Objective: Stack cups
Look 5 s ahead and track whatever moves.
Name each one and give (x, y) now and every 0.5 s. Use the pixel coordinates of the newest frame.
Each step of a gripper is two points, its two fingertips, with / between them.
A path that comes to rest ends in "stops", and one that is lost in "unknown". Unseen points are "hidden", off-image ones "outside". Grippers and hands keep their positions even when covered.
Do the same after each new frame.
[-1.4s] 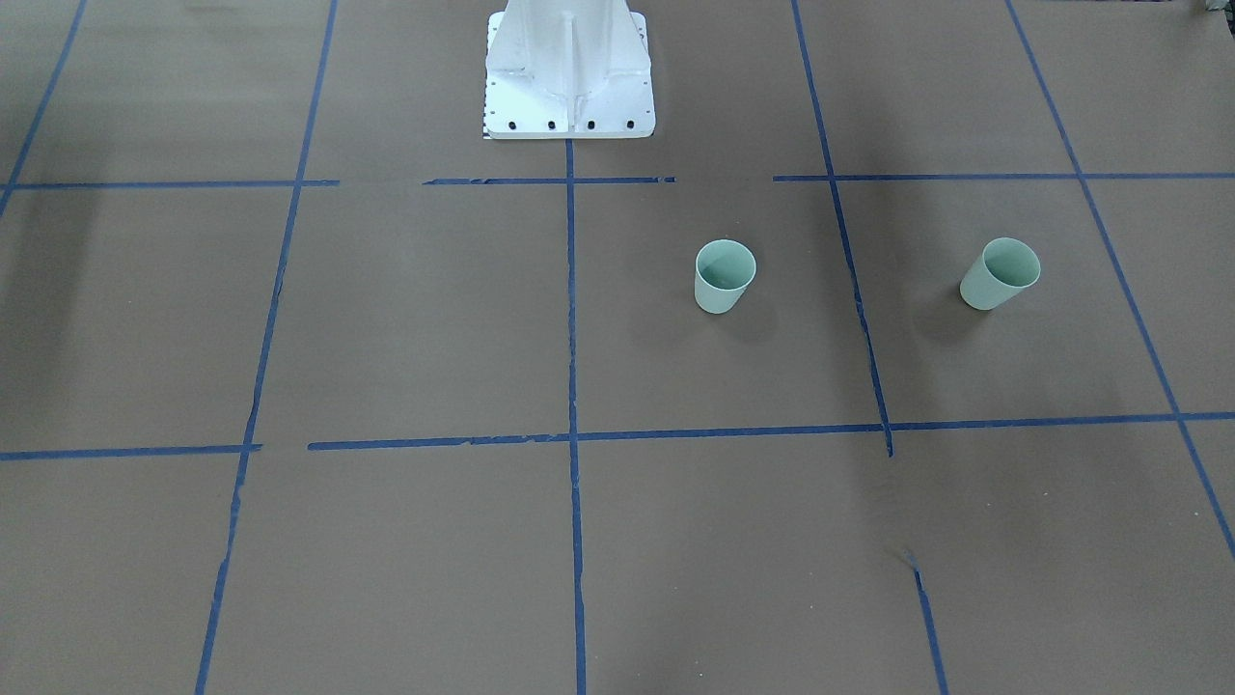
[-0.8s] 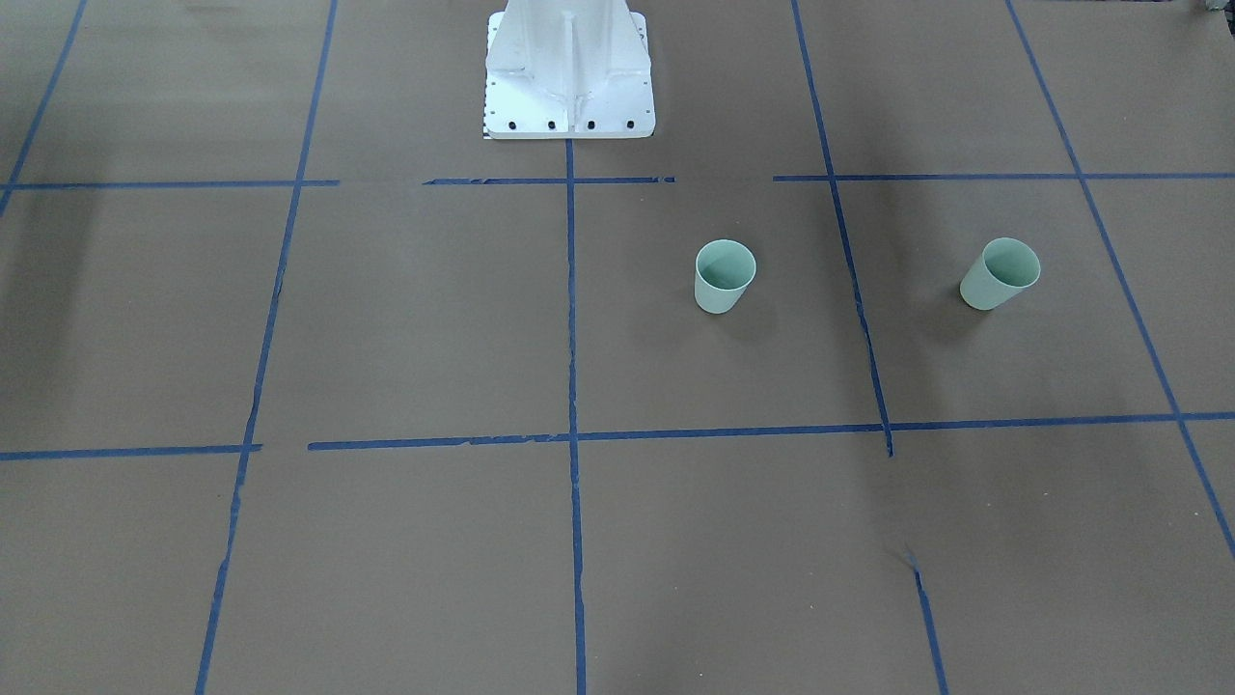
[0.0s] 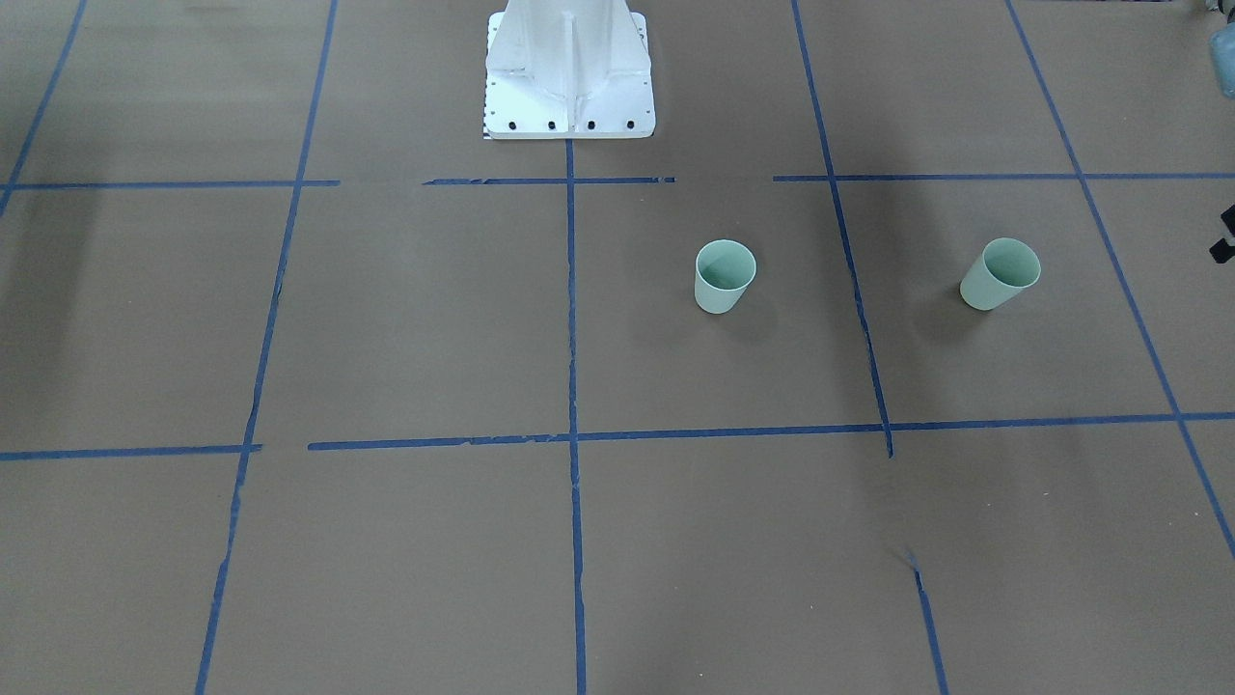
mint green cup: (998, 274) (998, 274) (998, 274) (995, 271) (991, 265) (986, 259) (884, 255) (783, 252) (754, 250) (747, 250) (741, 249)
robot's left gripper: outside/(1214, 258) (1151, 284)/(1088, 280) (1093, 278)/(1034, 274) (1067, 272)/(1011, 268) (1032, 270)/(1027, 270) (1018, 252)/(1016, 252) (952, 251)/(950, 251) (808, 239)/(806, 240) (777, 244)/(775, 244) stops

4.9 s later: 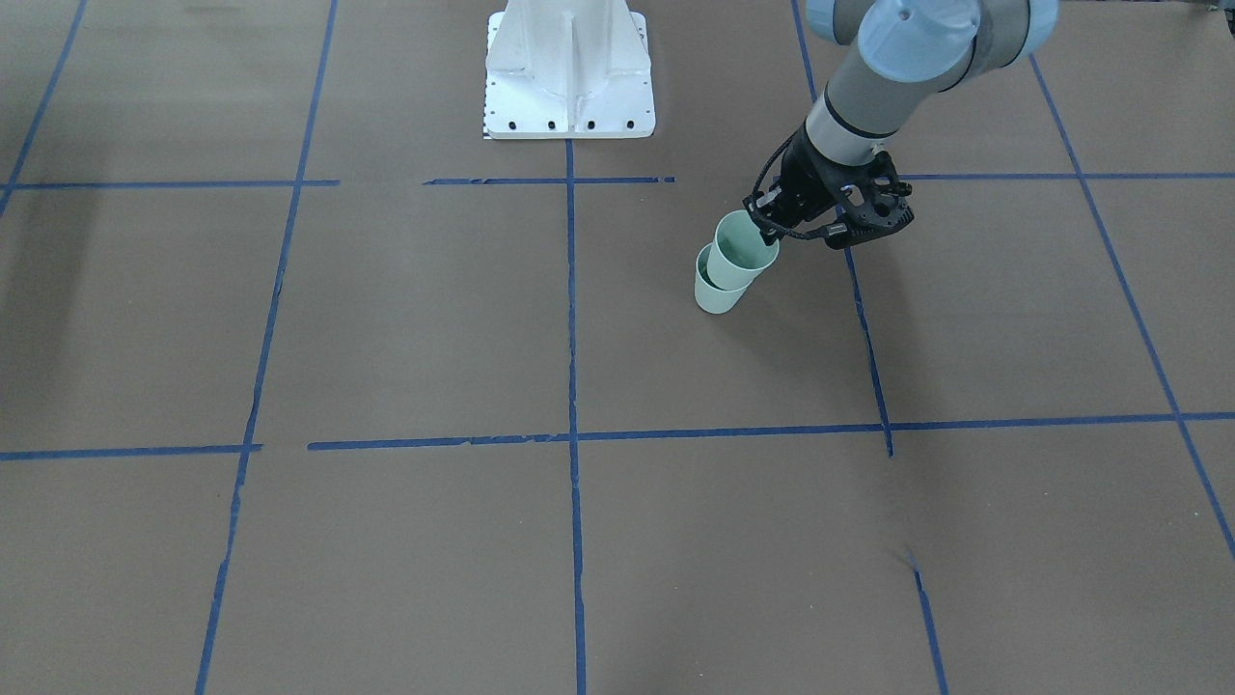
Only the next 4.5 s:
mint green cup: (741, 249) (739, 249) (733, 258) (726, 268) stops
robot's left gripper: (769, 239)/(768, 240) (767, 239)/(766, 240) (779, 233)/(752, 241) (857, 241)/(791, 249) (1124, 268)/(1047, 261) outside outside stops

